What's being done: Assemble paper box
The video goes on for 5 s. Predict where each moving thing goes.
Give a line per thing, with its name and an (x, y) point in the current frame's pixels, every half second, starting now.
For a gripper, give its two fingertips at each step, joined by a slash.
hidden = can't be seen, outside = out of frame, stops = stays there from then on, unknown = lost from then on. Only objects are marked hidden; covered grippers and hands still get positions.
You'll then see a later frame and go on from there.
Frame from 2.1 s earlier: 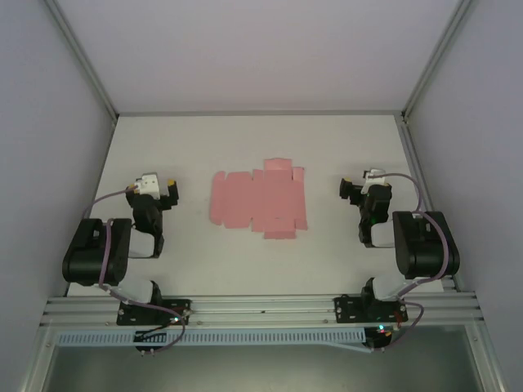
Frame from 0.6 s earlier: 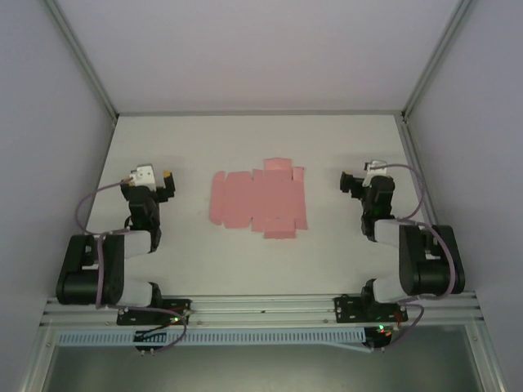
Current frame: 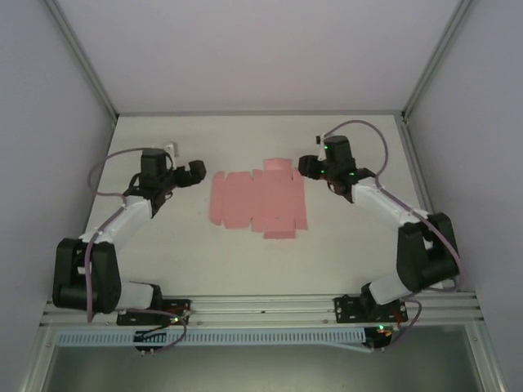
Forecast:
pink paper box: (260, 199) (260, 199) (260, 199) (259, 198) (264, 175) (266, 161) (266, 154) (262, 155) (261, 187) (263, 199) (262, 203)
robot's left gripper: (174, 169)/(200, 163) (197, 192)/(218, 186) (214, 196)/(230, 190) (230, 192)/(231, 192) (231, 165)/(231, 165) (233, 163)/(233, 163) (229, 159)/(229, 159) (217, 155)/(225, 158) (200, 201)/(223, 198) (190, 194)/(216, 191) (187, 189)/(214, 185)
robot's right gripper: (302, 159)/(315, 160) (286, 193)/(292, 193) (285, 193)/(290, 193) (286, 192)/(292, 193) (302, 163)/(322, 165) (307, 176)/(323, 173) (306, 172)/(309, 171) (306, 174)/(306, 174) (299, 202)/(299, 202) (301, 188)/(301, 187) (286, 178)/(286, 178)

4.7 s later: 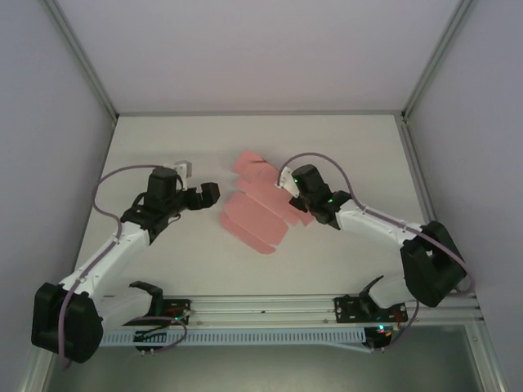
pink paper box: (264, 202) (261, 203) (259, 204) (257, 205) (253, 202) (248, 199) (248, 202) (250, 203) (253, 203) (253, 203) (259, 204)
robot's left gripper: (189, 189)/(215, 186) (188, 181)/(215, 178) (198, 178)/(223, 176) (209, 176)/(234, 177) (206, 176)/(231, 174) (196, 186)/(214, 183) (215, 180)/(218, 179) (223, 180)/(223, 180) (234, 178)/(238, 179) (237, 183)/(246, 186) (191, 176)/(218, 174)
robot's right gripper: (298, 182)/(298, 182) (279, 176)/(279, 176) (275, 176)/(275, 176) (274, 180)/(274, 180) (274, 179)/(274, 179) (279, 177)/(279, 177) (278, 180)/(278, 179) (283, 180)/(283, 180) (287, 181)/(287, 181) (285, 180)/(285, 180) (287, 175)/(287, 175)

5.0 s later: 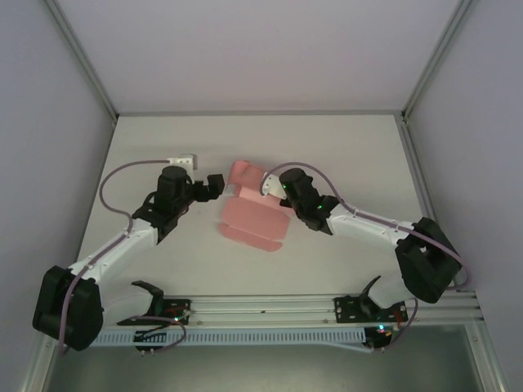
pink paper box: (259, 204) (265, 210) (265, 212) (266, 213) (267, 214) (266, 214) (266, 214) (266, 214) (264, 212) (262, 213) (255, 212)
robot's left gripper: (190, 176)/(218, 174) (177, 181)/(203, 175) (195, 184)/(219, 180) (216, 186)/(236, 189) (221, 186)/(241, 190) (213, 193)/(231, 196) (233, 194)/(246, 201) (241, 189)/(247, 192) (241, 185)/(241, 185) (233, 188)/(239, 189) (233, 188)/(233, 188)
robot's right gripper: (286, 175)/(287, 175) (279, 184)/(279, 184) (278, 186)/(278, 186) (280, 187)/(280, 186) (280, 187)/(280, 186) (280, 187)/(280, 187) (280, 187)/(280, 187) (280, 187)/(280, 187) (277, 186)/(277, 186) (276, 187)/(276, 187) (274, 193)/(278, 183)

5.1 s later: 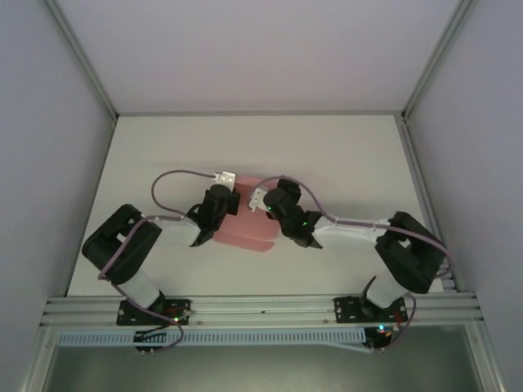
robot's right gripper: (274, 194)/(281, 178) (288, 164)/(321, 147) (278, 180)/(307, 166) (272, 179)/(300, 171) (298, 200)/(328, 199) (295, 200)/(325, 199) (278, 197)/(306, 193) (279, 194)/(307, 191) (322, 183)/(352, 184) (297, 188)/(318, 181) (276, 195)/(285, 186)

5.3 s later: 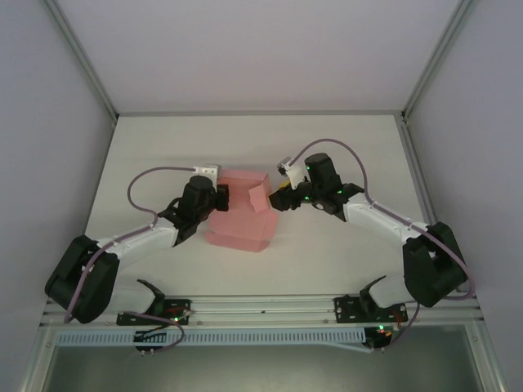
pink paper box: (243, 209) (242, 209) (245, 206) (248, 201) (245, 201) (242, 200) (239, 208) (235, 217) (253, 214) (251, 211) (251, 210)
robot's left gripper: (226, 184)/(226, 184) (224, 185)/(224, 185) (225, 185)/(225, 185) (223, 181)/(223, 181) (221, 182)/(221, 182) (218, 181)/(218, 181) (234, 167)/(235, 167) (247, 188)/(247, 188) (261, 186)/(260, 198) (253, 143)/(268, 172) (163, 179)/(194, 174)
robot's right gripper: (267, 194)/(277, 185) (267, 192)/(279, 182) (259, 190)/(270, 182) (270, 169)/(271, 168) (271, 170)/(272, 170) (250, 177)/(279, 168) (284, 168)/(313, 169) (318, 197)/(346, 204) (321, 205)/(350, 212) (301, 200)/(328, 200) (257, 187)/(275, 177)

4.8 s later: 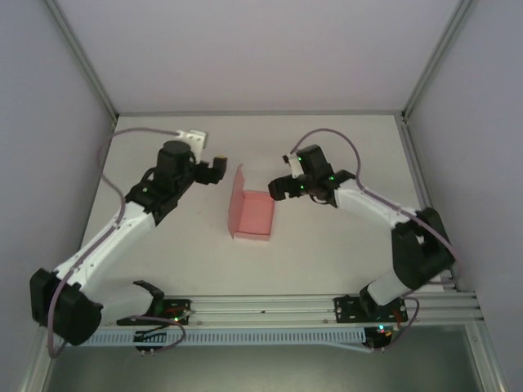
pink paper box: (251, 210) (251, 210) (248, 191) (256, 191) (264, 190) (265, 190) (267, 186) (264, 171) (261, 174) (261, 183) (258, 187)
robot's left gripper: (188, 149)/(220, 155) (160, 185)/(189, 178) (155, 185)/(184, 175) (175, 180)/(203, 177) (212, 164)/(233, 177) (234, 164)/(242, 173) (245, 169)/(245, 169) (241, 154)/(241, 154) (243, 157)/(243, 157) (243, 171)/(243, 171) (241, 184)/(247, 183)
robot's right gripper: (271, 185)/(294, 177) (252, 193)/(261, 186) (272, 194)/(273, 194) (280, 205)/(288, 205) (278, 176)/(304, 171) (285, 173)/(294, 169) (291, 172)/(291, 172) (287, 152)/(288, 152) (284, 159)/(284, 159) (284, 167)/(284, 167) (282, 180)/(286, 180)

